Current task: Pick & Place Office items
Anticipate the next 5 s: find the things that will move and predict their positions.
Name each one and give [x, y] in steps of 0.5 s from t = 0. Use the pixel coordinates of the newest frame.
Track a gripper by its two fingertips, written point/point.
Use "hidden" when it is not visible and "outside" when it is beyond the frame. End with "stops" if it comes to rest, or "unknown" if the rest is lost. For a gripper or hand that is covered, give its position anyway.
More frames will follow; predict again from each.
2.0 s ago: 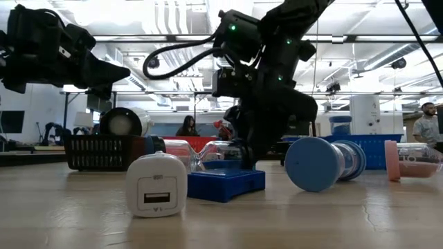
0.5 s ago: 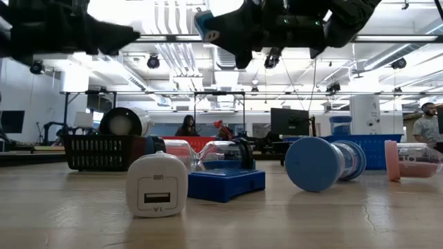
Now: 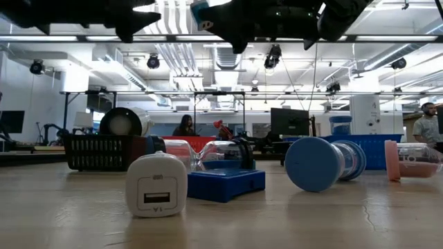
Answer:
teal pencil sharpener: [201, 15] [199, 15] [199, 20] [200, 24] [200, 25] [198, 23] [170, 12] [140, 73] [121, 119] [106, 147] [104, 154]
robot's left gripper: [162, 17]/[156, 1] [191, 23]/[187, 9] [205, 24]/[201, 10] [204, 20]/[201, 12] [204, 22]/[201, 14] [201, 17]/[197, 9] [174, 9]/[169, 0] [141, 70]/[138, 64] [125, 122]/[124, 119] [117, 140]/[117, 138] [117, 142]/[117, 141]
robot's right gripper: [201, 13]/[200, 20] [198, 15]/[198, 21] [198, 18]/[198, 24] [198, 22]/[198, 27] [198, 22]/[198, 27] [197, 17]/[198, 26] [213, 19]/[212, 29] [278, 24]/[276, 27] [300, 43]/[300, 43] stops

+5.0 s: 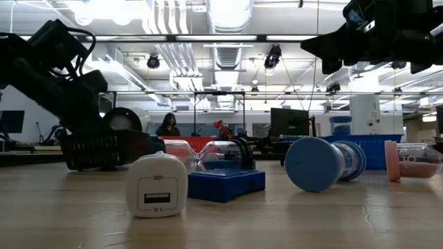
robot's left gripper: [117, 142]/[117, 141] [123, 132]/[124, 129] [145, 45]/[144, 41] [132, 46]/[132, 46] [127, 46]/[127, 46] [127, 47]/[127, 47] [127, 49]/[127, 49] [127, 45]/[127, 45] stops
robot's right gripper: [300, 44]/[300, 44] [300, 44]/[300, 44] [300, 44]/[300, 44] [297, 41]/[297, 41] [295, 41]/[295, 41] [342, 70]/[340, 72] outside outside outside outside outside

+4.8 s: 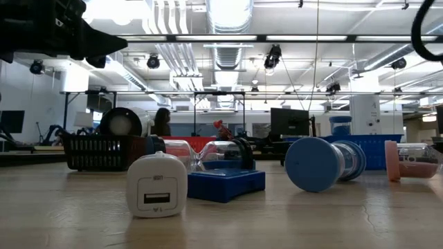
purple hourglass timer: hidden [400, 66] [333, 61] [265, 56] [240, 36] [236, 32] [236, 32] [228, 21] [186, 4] hidden hidden
robot's left gripper: [127, 44]/[127, 44] [127, 42]/[126, 42] [135, 39]/[134, 38] [174, 29]/[163, 24] [210, 21]/[202, 14] [223, 25]/[216, 19] [224, 27]/[221, 25] [218, 21]/[215, 17] [172, 1]/outside outside outside
robot's right gripper: outside [423, 67]/[416, 72] [301, 58]/[298, 58] [270, 64]/[267, 64] [251, 40]/[250, 43] [250, 40]/[249, 42] [250, 40]/[249, 42] [246, 33]/[245, 36] outside outside outside

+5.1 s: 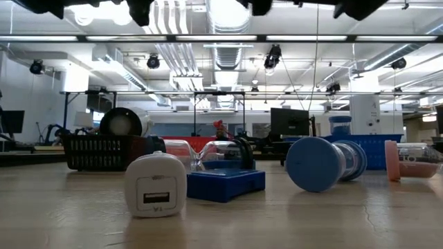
purple hourglass timer: hidden hidden hidden hidden hidden hidden [325, 31] [366, 45] [375, 83] [372, 110] [370, 120]
robot's left gripper: outside outside outside outside outside [108, 21]/[104, 17] [117, 50]/[116, 50] stops
robot's right gripper: outside outside outside outside outside outside [337, 26]/[336, 33] [368, 31]/[368, 37] [373, 77]/[373, 81] [369, 102]/[369, 105] [368, 112]/[368, 115]

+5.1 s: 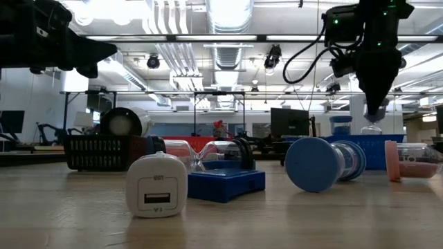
purple hourglass timer: [374, 123] [371, 130] [361, 140] [364, 139] stops
robot's left gripper: [116, 49]/[115, 49] [116, 49]/[115, 49] [116, 49]/[115, 49] [116, 50]/[115, 50] [116, 50]/[115, 50] [116, 50]/[115, 50] [117, 52]/[117, 52] [117, 53]/[117, 53] [129, 51]/[128, 51] [203, 47]/[203, 47] [245, 108]/[243, 108]
robot's right gripper: [370, 115]/[370, 117] [368, 122]/[368, 124] [364, 134]/[363, 134] [355, 128]/[354, 128] [319, 60]/[320, 67] [316, 13]/[315, 15] [320, 36]/[320, 36] [327, 47]/[327, 47] [328, 45]/[328, 45] [328, 42]/[328, 42] [328, 47]/[328, 47]

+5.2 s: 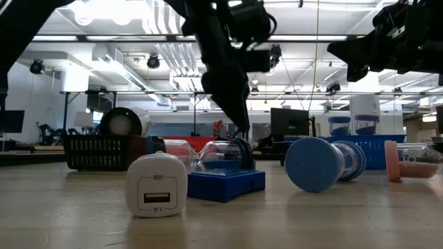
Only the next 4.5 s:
teal pencil sharpener: hidden hidden hidden hidden [244, 96] [190, 37] [131, 16] [115, 27] [123, 19] [162, 44]
robot's left gripper: [248, 128]/[243, 131] [248, 151]/[244, 155] [249, 162]/[245, 166] [247, 168]/[243, 172] [252, 122]/[248, 119] [198, 30]/[188, 14] [137, 20]/[125, 3] [125, 34]/[111, 18] [125, 19]/outside [170, 45]/[174, 35]

